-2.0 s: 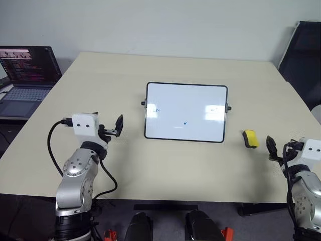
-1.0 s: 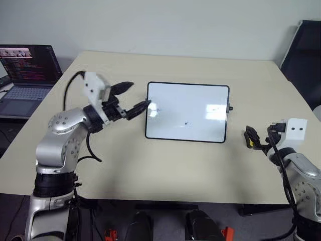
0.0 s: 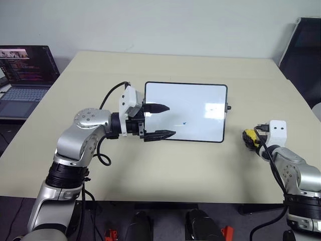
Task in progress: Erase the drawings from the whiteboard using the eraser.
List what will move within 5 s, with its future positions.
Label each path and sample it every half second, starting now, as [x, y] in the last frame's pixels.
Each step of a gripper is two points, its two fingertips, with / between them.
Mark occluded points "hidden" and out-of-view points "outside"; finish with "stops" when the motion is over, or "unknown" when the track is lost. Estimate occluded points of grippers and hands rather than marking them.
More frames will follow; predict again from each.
yellow and black eraser: [250, 139] [247, 134] [227, 117] [218, 110] [219, 109] [215, 111] [211, 113] [206, 123] [198, 138] [192, 134] [186, 129]
left gripper: [170, 108]/[176, 133] [166, 110]/[173, 132] [163, 105]/[173, 125] [165, 110]/[174, 131] [163, 116]/[171, 136] [155, 111]/[166, 130] [148, 107]/[161, 123] [135, 110]/[151, 124] [123, 119]/[141, 131] [125, 120]/[142, 134] [129, 120]/[145, 134]
right gripper: [243, 133]/[261, 131] [239, 129]/[251, 127] [217, 113]/[230, 113] [211, 107]/[223, 105] [212, 106]/[223, 104] [207, 108]/[218, 106] [202, 110]/[214, 108] [196, 120]/[208, 117] [187, 137]/[198, 131] [184, 135]/[191, 128] [180, 131]/[186, 124]

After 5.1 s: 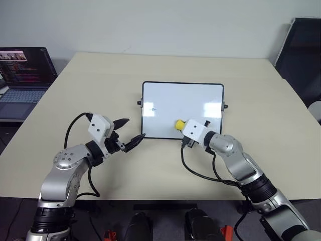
yellow and black eraser: [185, 128] [191, 122] [188, 129] [187, 119] [186, 118] [182, 125] [163, 107] [158, 109] [156, 114] [159, 119] [183, 121]
left gripper: [129, 119]/[145, 134] [130, 118]/[146, 132] [131, 118]/[147, 132] [130, 118]/[145, 132] [120, 117]/[138, 128] [112, 114]/[131, 125] [112, 112]/[131, 123] [117, 113]/[135, 123] [121, 113]/[138, 125] [124, 113]/[141, 126] [142, 115]/[155, 131]
right gripper: [179, 130]/[185, 123] [185, 124]/[191, 117] [182, 132]/[186, 123] [180, 121]/[187, 113] [176, 118]/[187, 111] [171, 125]/[183, 118] [154, 110]/[165, 101] [151, 112]/[158, 104] [151, 118]/[156, 109] [154, 123]/[158, 114] [176, 122]/[183, 116]

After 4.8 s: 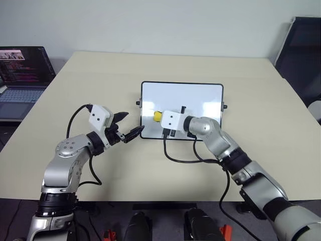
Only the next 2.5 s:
yellow and black eraser: [162, 117] [213, 125] [243, 130] [247, 133] stops
left gripper: [128, 113]/[144, 126] [163, 118]/[172, 137] [198, 122]/[201, 144] [206, 124]/[207, 147] [169, 119]/[180, 136] [128, 123]/[147, 131]
right gripper: [157, 122]/[161, 113] [204, 123]/[216, 121] [236, 125]/[248, 124] [240, 127]/[254, 126] [234, 131]/[254, 129] [230, 140]/[254, 138]

